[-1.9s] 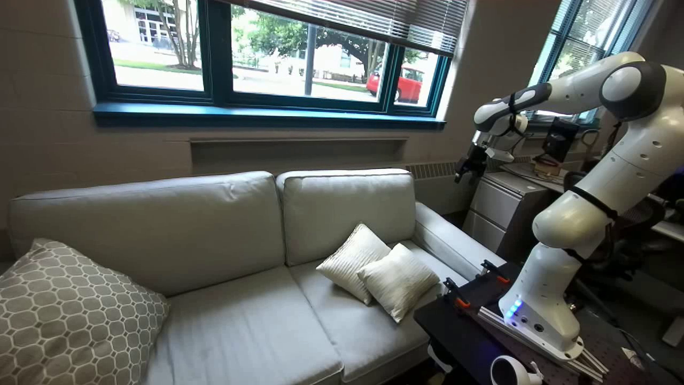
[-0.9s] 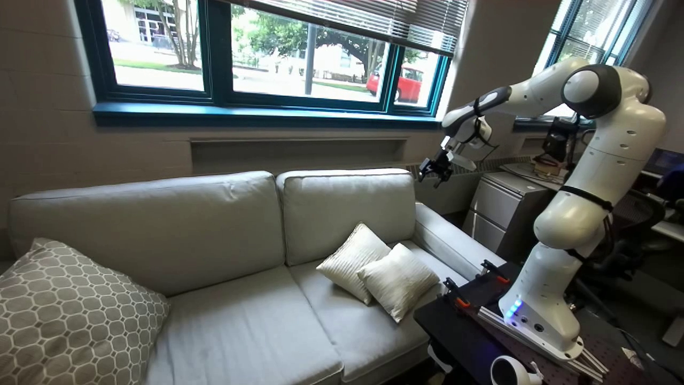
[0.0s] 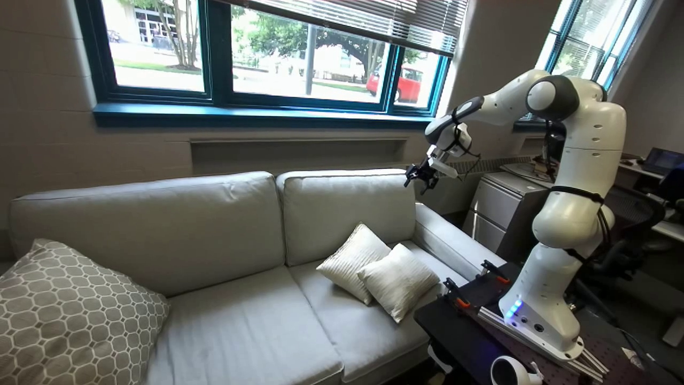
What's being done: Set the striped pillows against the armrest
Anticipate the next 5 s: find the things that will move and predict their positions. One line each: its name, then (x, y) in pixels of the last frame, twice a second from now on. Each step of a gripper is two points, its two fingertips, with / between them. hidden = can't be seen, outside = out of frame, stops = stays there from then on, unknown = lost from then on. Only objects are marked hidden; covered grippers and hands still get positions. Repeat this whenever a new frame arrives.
cream striped pillow: (398, 281) (398, 281) (398, 281) (398, 281) (398, 281) (398, 281) (397, 281) (397, 281) (395, 272) (400, 261) (416, 244)
gripper: (422, 193)/(407, 187) (412, 216)/(397, 210) (406, 236)/(390, 233) (406, 236)/(390, 234) (405, 246)/(389, 244) (405, 261)/(387, 257) (404, 267)/(391, 263) (396, 263)/(392, 262) (386, 247)/(386, 247) (400, 238)/(400, 237) (423, 220)/(422, 220)

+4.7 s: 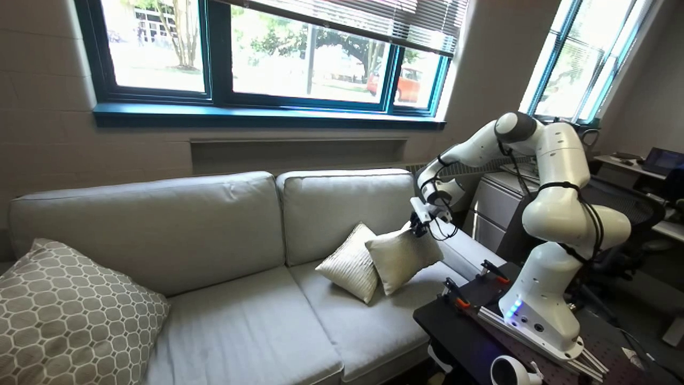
cream striped pillow: (404, 256) (427, 235) (445, 245) (444, 238) (440, 227) (438, 215) (433, 220) (429, 229) (436, 245) (441, 247) (452, 238)
gripper: (409, 232)/(409, 231) (437, 218)/(437, 217) (458, 232)/(458, 232) (461, 227)/(462, 226) (455, 214)/(456, 213) (449, 195)/(449, 195) (448, 204)/(448, 204) (438, 215)/(438, 214) (447, 231)/(448, 231) (454, 237)/(454, 237) (464, 224)/(464, 224)

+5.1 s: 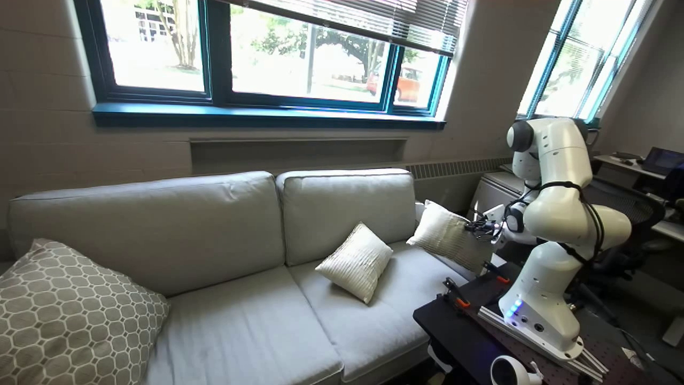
cream striped pillow: (453, 236) (453, 229) (452, 225) (444, 234) (437, 243) (432, 249) stops
gripper: (465, 223)/(466, 223) (470, 221)/(470, 221) (462, 208)/(464, 206) (425, 209)/(428, 199) (415, 211)/(417, 198) (419, 214)/(422, 200) (439, 212)/(442, 197) (450, 209)/(452, 194) (442, 213)/(443, 197) (437, 217)/(436, 202) (434, 231)/(433, 217)

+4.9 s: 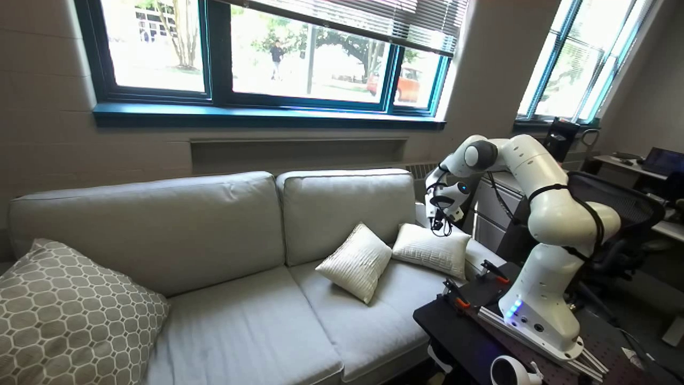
cream striped pillow: (432, 249) (432, 249) (432, 249) (432, 249) (432, 249) (432, 249) (432, 250) (432, 249) (431, 245) (433, 241) (440, 234)
gripper: (433, 228)/(432, 215) (444, 240)/(447, 229) (443, 221)/(448, 211) (436, 224)/(438, 215) (434, 235)/(432, 226) (441, 241)/(437, 233) (441, 241)/(440, 236) (439, 237)/(439, 236) (440, 234)/(441, 233) (445, 230)/(446, 229) (448, 222)/(449, 221)

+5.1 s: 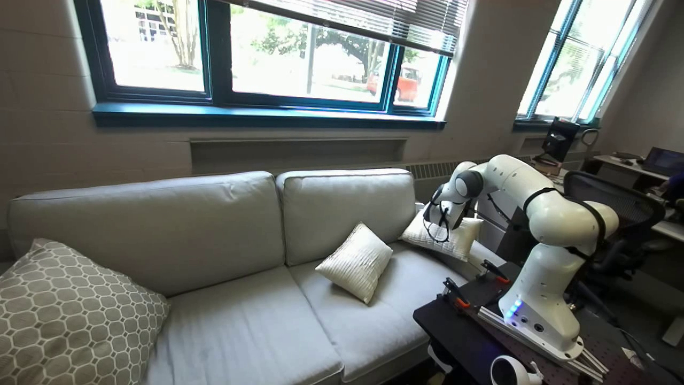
cream striped pillow: (441, 233) (449, 232) (456, 231) (458, 229) (452, 230) (451, 236) (453, 243) (448, 242) (444, 241) stops
gripper: (449, 219)/(449, 218) (465, 209)/(465, 208) (468, 213)/(469, 213) (463, 210)/(464, 210) (456, 209)/(457, 209) (455, 221)/(456, 221) (458, 230)/(459, 230) (451, 225)/(452, 225) (444, 223)/(445, 223) (437, 228)/(438, 227) (438, 227)/(439, 227)

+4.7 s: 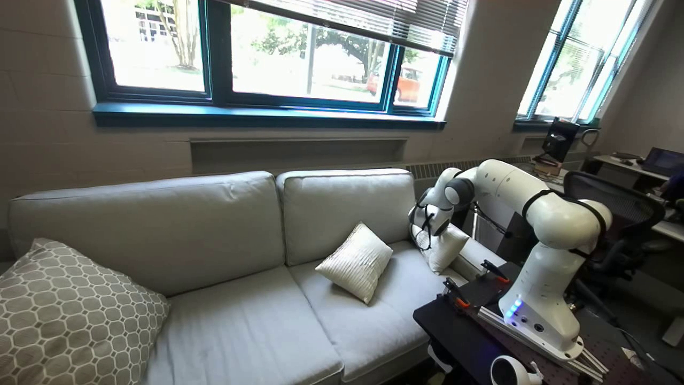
cream striped pillow: (438, 243) (439, 236) (440, 230) (443, 233) (445, 235) (445, 235) (447, 230) (450, 225) (449, 234) (451, 239) (448, 242)
gripper: (437, 229)/(438, 229) (439, 220)/(440, 220) (441, 217)/(441, 216) (443, 228)/(444, 227) (449, 231)/(449, 230) (448, 231)/(448, 230) (453, 217)/(454, 217) (457, 215)/(457, 214) (455, 222)/(455, 222) (456, 228)/(457, 228) (450, 236)/(451, 235)

